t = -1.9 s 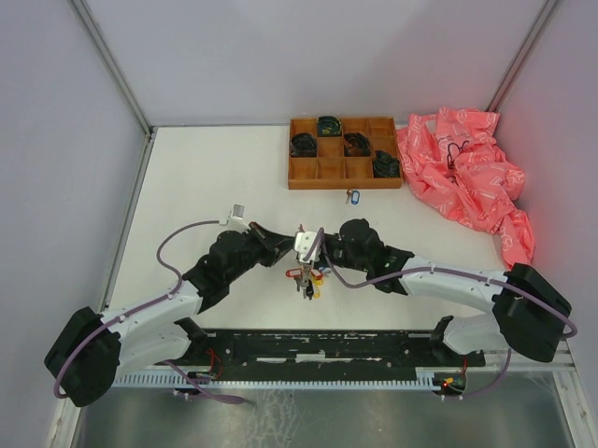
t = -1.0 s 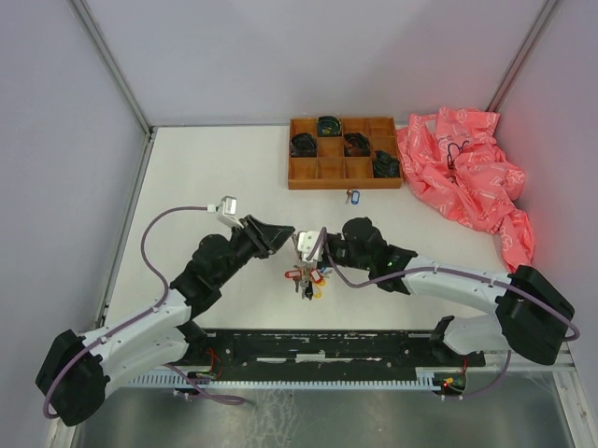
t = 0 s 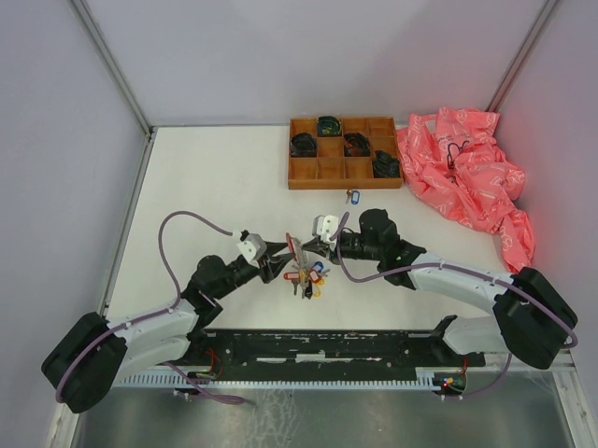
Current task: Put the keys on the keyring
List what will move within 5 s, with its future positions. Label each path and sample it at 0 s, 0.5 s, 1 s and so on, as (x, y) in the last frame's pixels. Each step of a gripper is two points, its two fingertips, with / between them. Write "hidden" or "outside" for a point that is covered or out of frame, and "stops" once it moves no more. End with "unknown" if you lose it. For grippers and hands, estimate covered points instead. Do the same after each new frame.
robot's left gripper: (289, 244)/(295, 252) (296, 249)/(300, 257) (299, 253)/(299, 254) (300, 250)/(300, 250) (301, 245)/(301, 245) (299, 245)/(299, 245) (263, 241)/(272, 243) (259, 256)/(267, 255) (281, 243)/(289, 242) (261, 251)/(267, 248) (263, 251)/(267, 249)
robot's right gripper: (302, 247)/(302, 247) (302, 252)/(302, 252) (302, 256)/(302, 256) (311, 253)/(312, 247) (313, 253)/(314, 241) (306, 253)/(307, 242) (299, 246)/(304, 234) (298, 254)/(305, 244) (300, 249)/(307, 239) (282, 252)/(289, 244) (281, 253)/(287, 249)

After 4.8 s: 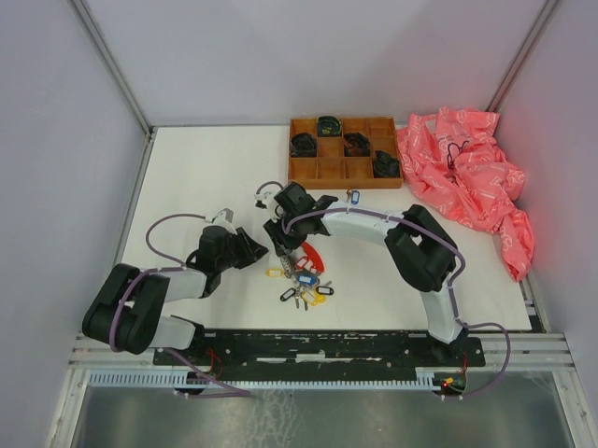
keyring with tagged keys: (304, 271) (308, 260) (310, 256) (314, 256) stops
key with green tag: hidden (275, 239) (275, 238) (276, 238) (278, 238) (278, 237) (279, 237) (284, 243) (288, 243) (291, 247) (293, 253)
robot's left gripper: (262, 251)/(266, 249) (264, 253)/(269, 251) (266, 252)/(272, 251) (269, 250)/(274, 249) (277, 248)/(281, 247) (284, 246)/(287, 246) (287, 246)/(287, 246) (288, 242)/(288, 242) (292, 237)/(292, 237) (297, 244)/(297, 244) (298, 249)/(298, 249)
robot's right gripper: (278, 253)/(285, 246) (281, 252)/(281, 252) (286, 246)/(286, 246) (296, 247)/(296, 247) (293, 248)/(298, 244) (293, 239)/(299, 235) (295, 239)/(301, 234) (298, 231)/(304, 219) (309, 247)/(311, 232) (306, 243)/(307, 232) (305, 250)/(304, 239)

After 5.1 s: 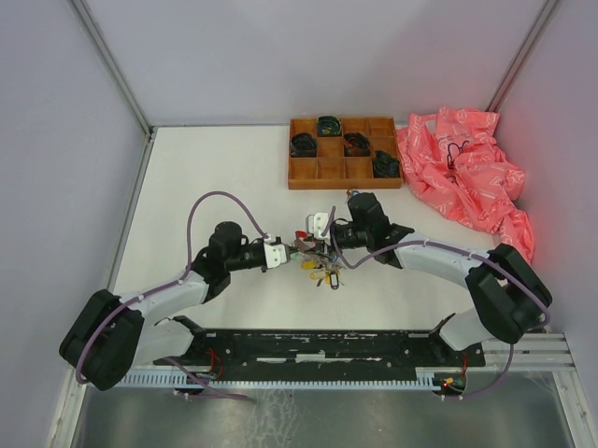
keyring with tagged keys: (316, 256) (316, 258) (316, 258) (315, 258) (311, 263) (310, 266) (310, 267) (312, 268) (306, 262) (299, 259) (299, 261)
robot's left gripper: (299, 250)/(299, 250) (299, 250)/(299, 250) (297, 247)/(297, 248) (290, 242)/(292, 246) (293, 241)/(294, 245) (297, 247)/(298, 249) (297, 246)/(298, 250) (296, 242)/(297, 244) (298, 242)/(298, 242) (297, 235)/(297, 235) (297, 240)/(297, 240)
robot's right gripper: (304, 252)/(303, 241) (300, 250)/(300, 246) (299, 248)/(299, 248) (300, 240)/(300, 240) (298, 240)/(298, 240) (298, 245)/(298, 245) (298, 246)/(298, 246) (299, 246)/(299, 246) (303, 248)/(302, 244) (309, 241)/(309, 230) (305, 242)/(305, 232)

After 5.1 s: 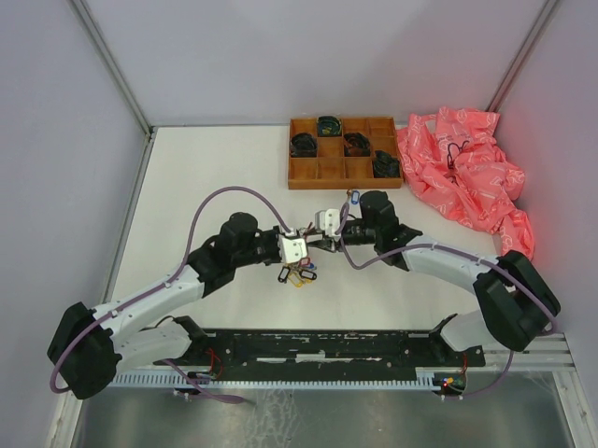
robot's right gripper: (303, 244)/(303, 236) (300, 242)/(300, 240) (301, 242)/(301, 242) (302, 243)/(302, 243) (302, 242)/(302, 242) (302, 241)/(302, 241) (302, 241)/(302, 241) (302, 244)/(302, 244) (301, 244)/(301, 244) (306, 232)/(309, 217) (339, 191)/(352, 185)

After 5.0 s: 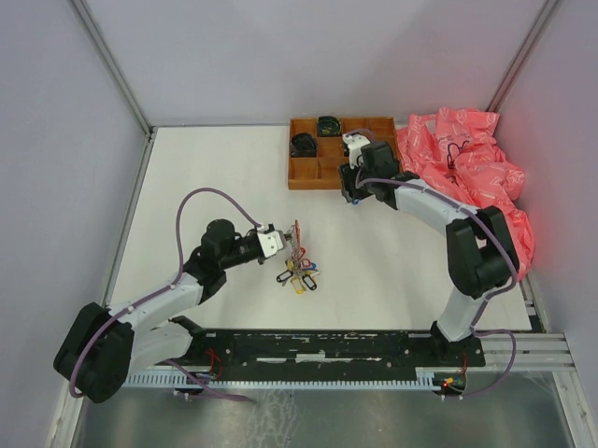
robot's right gripper: (342, 193)/(356, 187) (326, 211)/(337, 203) (303, 226)/(311, 216) (295, 223)/(300, 216) (293, 224)/(296, 219) (293, 221)/(293, 221) (294, 224)/(294, 224) (293, 228)/(293, 228) (295, 234)/(295, 234) (296, 239)/(296, 239) (296, 240)/(296, 240)

